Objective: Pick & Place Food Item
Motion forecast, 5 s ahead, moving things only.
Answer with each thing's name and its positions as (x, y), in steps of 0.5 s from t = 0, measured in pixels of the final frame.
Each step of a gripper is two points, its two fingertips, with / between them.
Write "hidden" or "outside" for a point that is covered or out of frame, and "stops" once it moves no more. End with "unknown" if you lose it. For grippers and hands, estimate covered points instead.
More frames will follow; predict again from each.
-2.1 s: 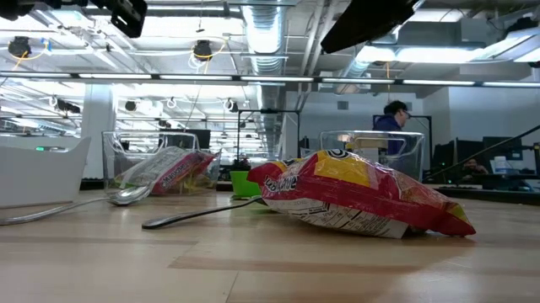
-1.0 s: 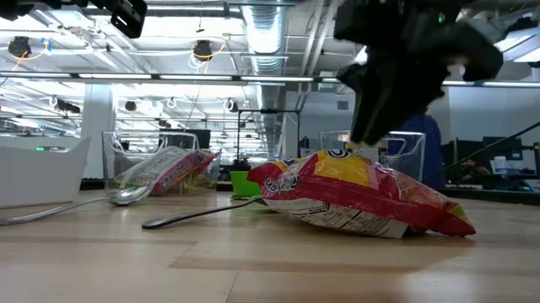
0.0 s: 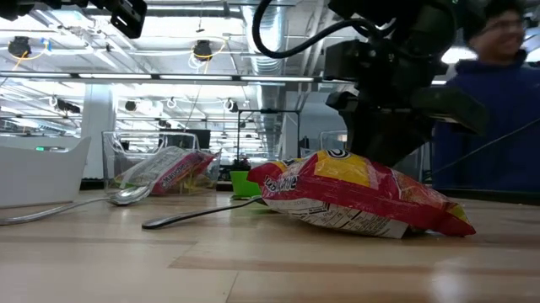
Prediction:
red and yellow Maruchan ramen packet: (359, 194) (359, 194) (359, 194) (359, 194) (359, 194) (355, 191) (352, 188) (348, 185) (332, 153) (317, 123) (309, 104)
robot's right gripper: (359, 183)/(347, 177) (360, 182)/(338, 173) (361, 181)/(339, 175) (362, 186)/(342, 180) (359, 185)/(341, 180) (359, 209)/(345, 204) (351, 206)/(351, 205) (345, 156)/(345, 156) (324, 90)/(324, 90) (327, 75)/(327, 75) (323, 51)/(323, 51)

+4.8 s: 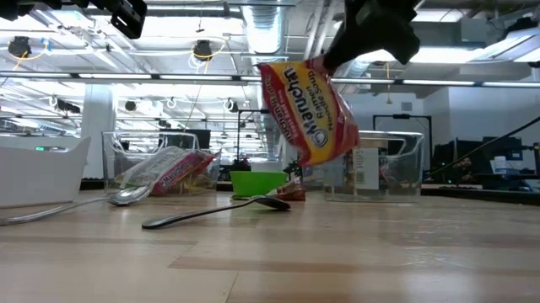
red and yellow Maruchan ramen packet: (310, 110) (308, 94) (301, 89) (272, 81) (259, 65) (257, 72) stops
robot's left gripper: outside outside outside outside outside (199, 20)/(199, 20) (204, 38)/(200, 27) (217, 42)/(211, 24) (220, 52)/(219, 32) (223, 47)/(221, 26) (232, 50)/(233, 30)
robot's right gripper: (324, 63)/(324, 63) (323, 51)/(323, 51) (315, 48)/(315, 48) (290, 48)/(290, 48) (274, 33)/(274, 33) (272, 38)/(272, 38) stops

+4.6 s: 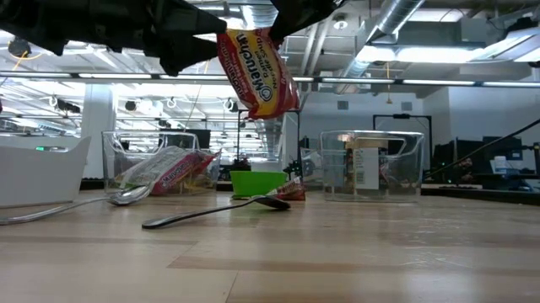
red and yellow Maruchan ramen packet: (257, 72) (257, 73) (257, 74) (257, 74) (256, 75) (256, 76) (249, 73) (241, 69) (234, 65) (215, 75) (202, 96)
robot's left gripper: (227, 49)/(225, 27) (232, 50)/(233, 30) (232, 46)/(232, 36) (232, 42)/(232, 40) (232, 41)/(232, 41) (232, 41)/(232, 41) (232, 41)/(232, 41) (232, 41)/(232, 41) (227, 23)/(227, 23) (208, 37)/(208, 37) (202, 66)/(202, 66)
robot's right gripper: (273, 37)/(273, 37) (274, 39)/(274, 39) (274, 39)/(274, 39) (274, 39)/(274, 39) (274, 39)/(274, 39) (273, 40)/(275, 39) (275, 49)/(284, 42) (303, 54)/(307, 43) (345, 68)/(348, 63) (344, 71)/(344, 70) (342, 72)/(342, 72)

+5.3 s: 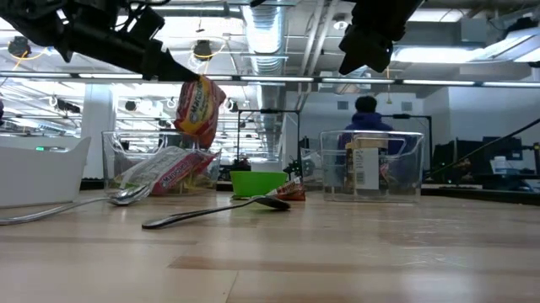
red and yellow Maruchan ramen packet: (198, 111) (187, 117) (181, 123) (175, 129) (169, 136) (168, 140) (167, 145) stops
robot's left gripper: (199, 79)/(199, 79) (185, 86)/(185, 86) (180, 80)/(180, 80) (170, 100)/(170, 100) (163, 110)/(163, 110) (164, 123)/(164, 123) (164, 122)/(164, 123) (161, 120)/(164, 123) (162, 123)/(165, 124) (162, 118)/(165, 119) (172, 85)/(176, 81)

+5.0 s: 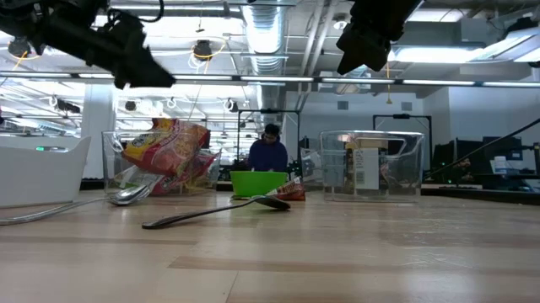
robot's left gripper: (172, 85)/(176, 81) (173, 101)/(175, 98) (166, 131)/(166, 131) (161, 136)/(161, 136) (183, 108)/(183, 108) (196, 22)/(196, 22) outside (199, 18)/(199, 18) stops
robot's right gripper: (340, 71)/(340, 71) (339, 71)/(339, 71) (339, 71)/(339, 71) (339, 71)/(339, 71) (339, 71)/(339, 71) (339, 71)/(339, 71) (338, 79)/(338, 79) (344, 111)/(344, 111) (383, 112)/(383, 112) (440, 45)/(440, 45) outside

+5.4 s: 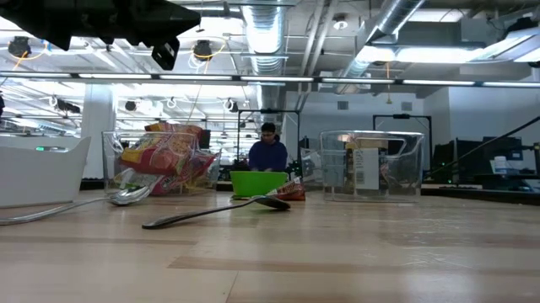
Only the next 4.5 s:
robot's right gripper: outside outside outside outside outside outside outside outside/(522, 2) outside/(522, 33) outside/(515, 31)

